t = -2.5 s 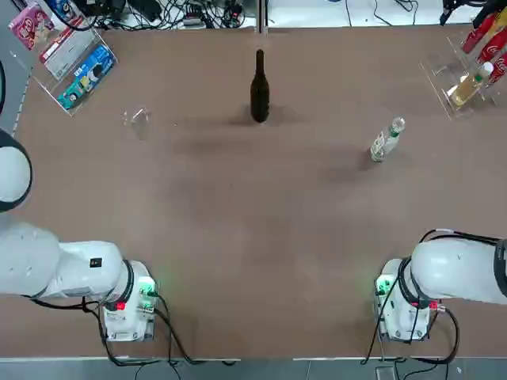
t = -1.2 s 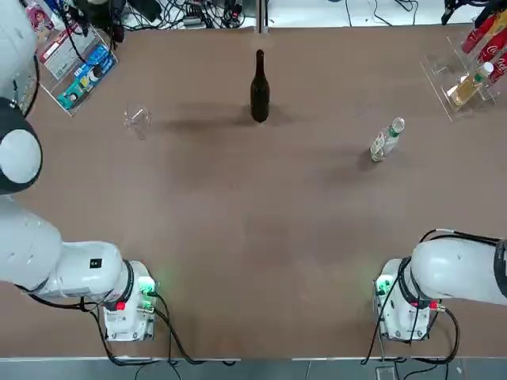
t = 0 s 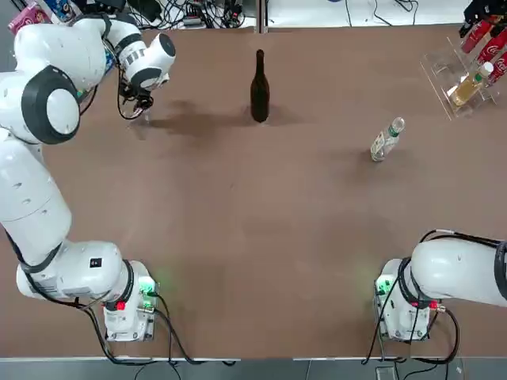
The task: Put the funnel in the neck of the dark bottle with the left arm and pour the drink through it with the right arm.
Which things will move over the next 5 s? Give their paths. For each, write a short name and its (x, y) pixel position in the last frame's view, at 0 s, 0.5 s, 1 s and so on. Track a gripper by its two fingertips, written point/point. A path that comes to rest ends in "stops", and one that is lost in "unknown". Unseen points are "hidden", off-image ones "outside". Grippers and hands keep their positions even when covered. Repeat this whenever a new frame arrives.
clear funnel: (138, 122) (139, 116) (143, 69) (177, 43) (208, 28) (233, 20) (247, 19) (253, 22) (256, 26) (257, 29) (257, 37)
left gripper: (149, 116)/(143, 113) (145, 109)/(140, 108) (147, 63)/(141, 62) (173, 33)/(168, 31) (198, 19)/(195, 15) (221, 16)/(219, 11) (234, 17)/(232, 12) (240, 21)/(239, 16) (242, 25)/(242, 20) (244, 28)/(243, 23) (244, 36)/(244, 30)
right gripper: (464, 22)/(461, 36) (483, 28)/(478, 43) (498, 43)/(493, 55) (481, 53)/(476, 68) (455, 70)/(455, 90) (431, 93)/(438, 117) (415, 110)/(422, 136) (407, 116)/(414, 142) (402, 119)/(407, 145) (397, 120)/(401, 146) (392, 125)/(395, 150)

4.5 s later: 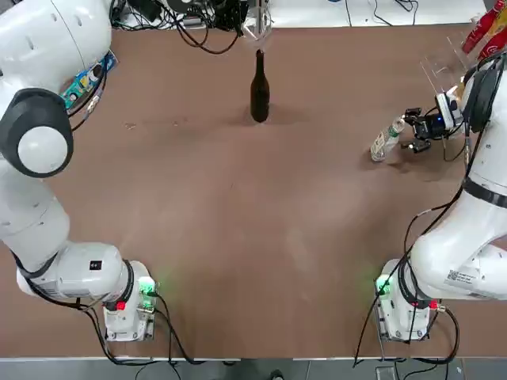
left gripper: (244, 28)/(243, 23) (244, 36)/(244, 30) (242, 36)/(242, 31) (242, 33)/(242, 28) (241, 33)/(241, 28) (240, 33)/(241, 27) (241, 31)/(241, 26) (242, 30)/(242, 25) (242, 33)/(242, 28) (240, 36)/(246, 28) (220, 29)/(232, 16)
right gripper: (397, 120)/(401, 146) (392, 125)/(395, 150) (391, 127)/(393, 153) (390, 131)/(391, 155) (388, 133)/(390, 156) (387, 134)/(388, 156) (386, 136)/(387, 156) (384, 139)/(386, 154) (384, 139)/(385, 154) stops

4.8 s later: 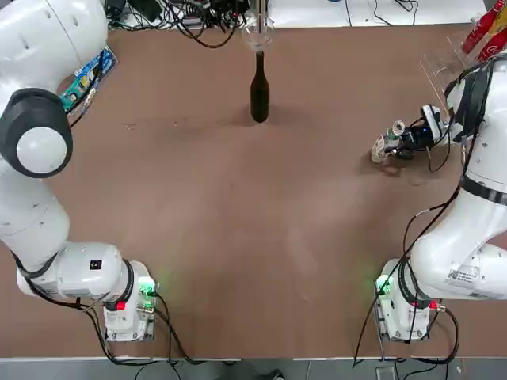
clear plastic drink bottle with green label: (387, 142) (391, 136) (402, 118) (414, 99) (422, 81) (422, 64) (409, 46) (394, 35) (378, 32) (363, 33) (346, 37)
left gripper: (232, 31)/(245, 21) (207, 30)/(218, 15) (204, 46)/(208, 32) (201, 61)/(199, 49) (211, 69)/(212, 54) (226, 68)/(230, 50) (244, 63)/(248, 43) (256, 65)/(259, 44) (258, 65)/(262, 44) (257, 60)/(262, 45) (257, 56)/(260, 48)
right gripper: (384, 139)/(385, 152) (388, 132)/(390, 145) (399, 115)/(400, 127) (410, 98)/(411, 110) (418, 80)/(420, 91) (417, 64)/(421, 74) (406, 46)/(409, 55) (390, 34)/(393, 42) (374, 30)/(376, 38) (358, 30)/(360, 38) (340, 33)/(342, 42)

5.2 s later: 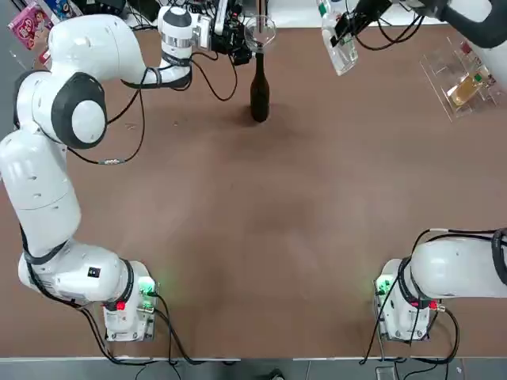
clear plastic drink bottle with green label: (337, 39) (324, 43) (308, 49) (291, 55) (277, 60) (269, 61) (264, 64) (262, 62) stops
right gripper: (331, 34)/(333, 44) (317, 37)/(319, 48) (301, 42)/(302, 53) (283, 47)/(284, 58) (268, 50)/(271, 63) (260, 47)/(276, 64) (255, 49)/(273, 65) (253, 47)/(271, 64) (252, 47)/(270, 62) stops

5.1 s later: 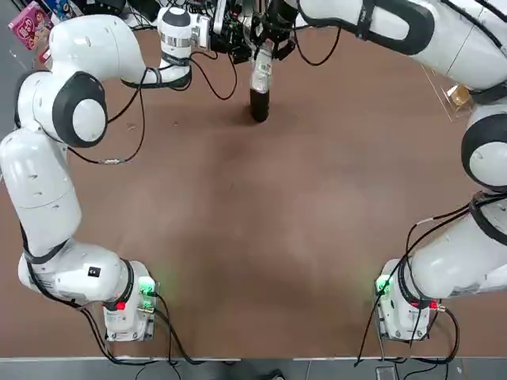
clear plastic drink bottle with green label: (263, 59) (275, 49) (311, 28) (351, 15) (388, 11) (406, 31) (410, 63) (394, 101) (386, 129) (382, 138) (381, 140)
left gripper: (257, 55)/(260, 48) (257, 55)/(260, 47) (255, 62)/(259, 40) (240, 67)/(245, 41) (216, 72)/(224, 46) (187, 71)/(194, 48) (172, 66)/(176, 49) (162, 55)/(160, 42) (162, 45)/(157, 35) (158, 30)/(138, 32) (137, 25)/(119, 24)
right gripper: (253, 44)/(273, 59) (265, 38)/(285, 46) (303, 25)/(320, 23) (344, 14)/(356, 13) (383, 9)/(386, 15) (401, 30)/(404, 40) (405, 60)/(408, 74) (391, 100)/(391, 114) (383, 124)/(384, 138) (379, 133)/(380, 146) (379, 134)/(380, 149)

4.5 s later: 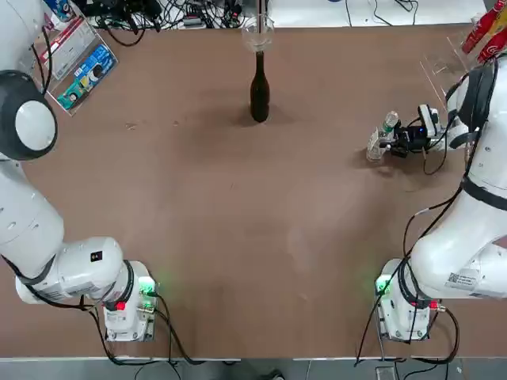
left gripper: (158, 30)/(138, 32) (137, 25)/(119, 24) (117, 20)/(100, 17) (113, 18)/(97, 16) (115, 19)/(101, 16) stops
right gripper: (379, 133)/(380, 146) (379, 134)/(380, 149) (379, 135)/(380, 152) (390, 131)/(393, 153) (407, 128)/(411, 149) (437, 101)/(444, 117) (461, 66)/(463, 78) (472, 35)/(475, 44) (465, 20)/(493, 23) (463, 13)/(497, 15) (461, 14)/(495, 15)

